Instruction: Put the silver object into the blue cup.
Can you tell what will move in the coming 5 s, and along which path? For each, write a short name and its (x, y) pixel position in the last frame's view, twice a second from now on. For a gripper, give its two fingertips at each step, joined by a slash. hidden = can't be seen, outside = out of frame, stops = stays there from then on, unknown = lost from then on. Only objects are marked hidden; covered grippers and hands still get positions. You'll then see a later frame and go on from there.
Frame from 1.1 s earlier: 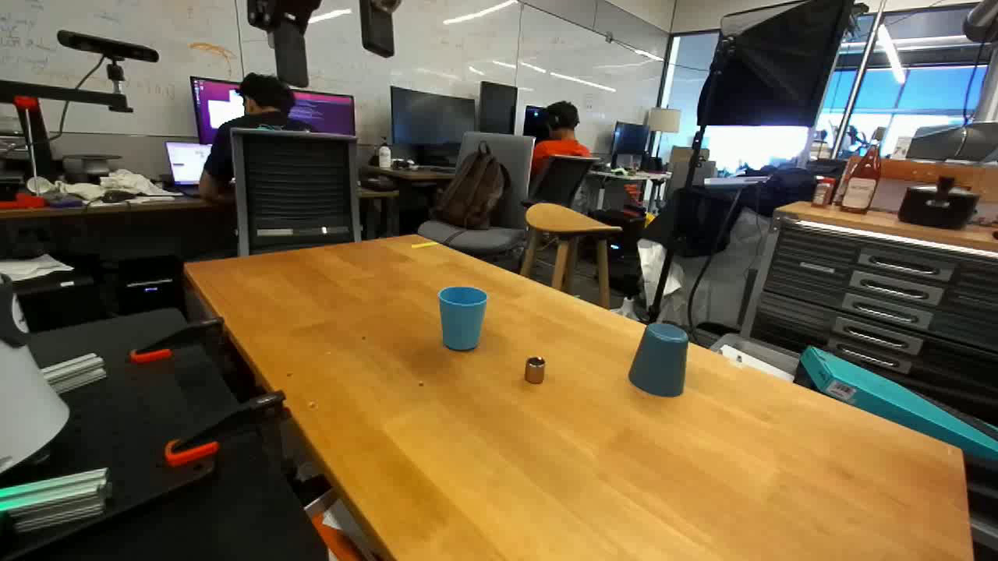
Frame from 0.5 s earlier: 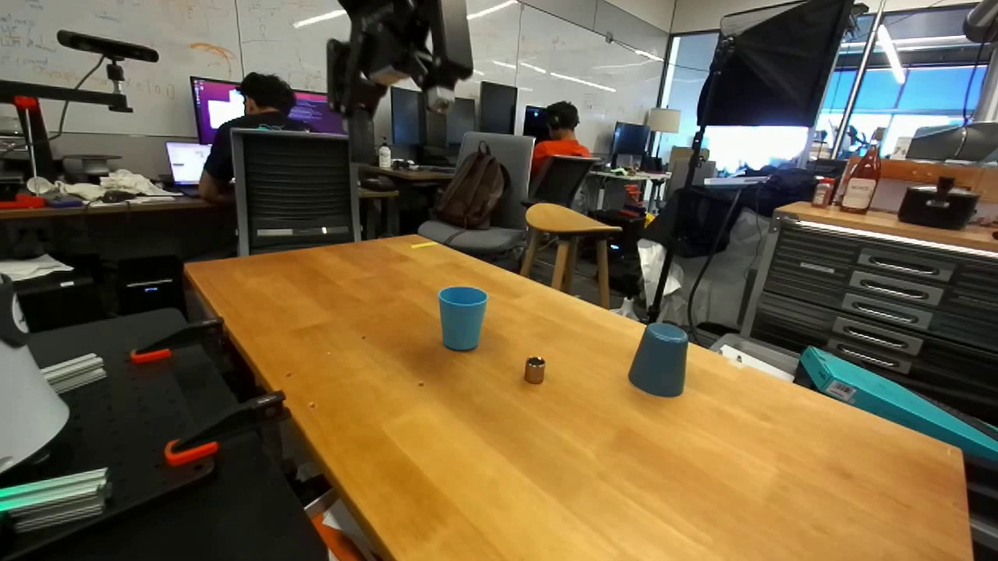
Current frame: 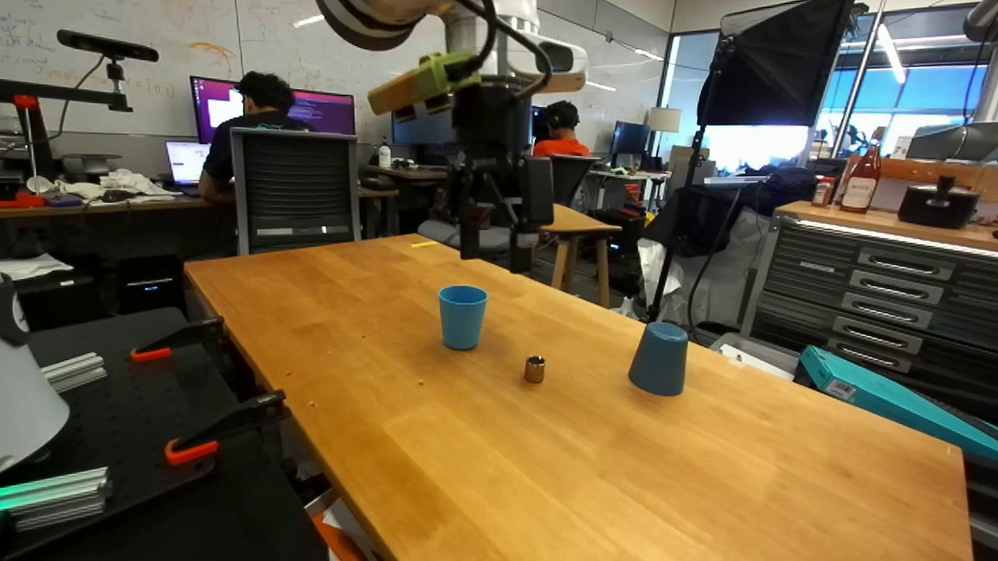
small silver metal cylinder: (535, 369) (535, 369) (535, 369) (537, 370) (539, 371) (541, 369) (532, 325) (487, 287) hidden hidden hidden
gripper: (519, 275)/(470, 263) (582, 344)/(540, 322) (569, 370)/(533, 345) (549, 383)/(517, 353) (543, 379)/(524, 362) (546, 377)/(533, 367) (540, 328)/(525, 319) (491, 290)/(476, 281) (472, 270)/(457, 261) (467, 285)/(452, 276) (473, 315)/(458, 306)

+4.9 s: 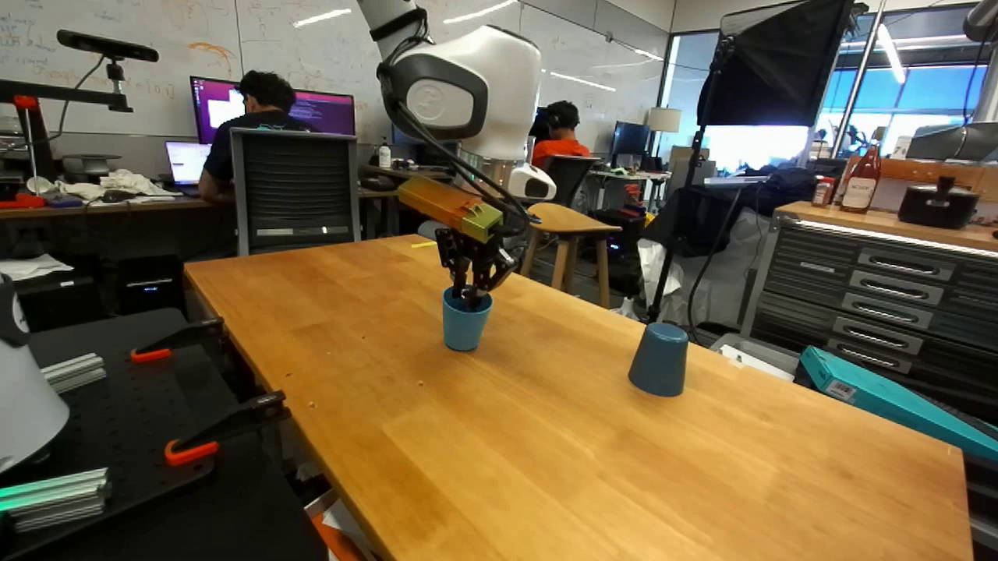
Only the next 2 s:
gripper: (473, 307)/(458, 298) (469, 324)/(455, 316) (488, 302)/(460, 290) (479, 247)/(469, 243) (512, 159)/(462, 155)

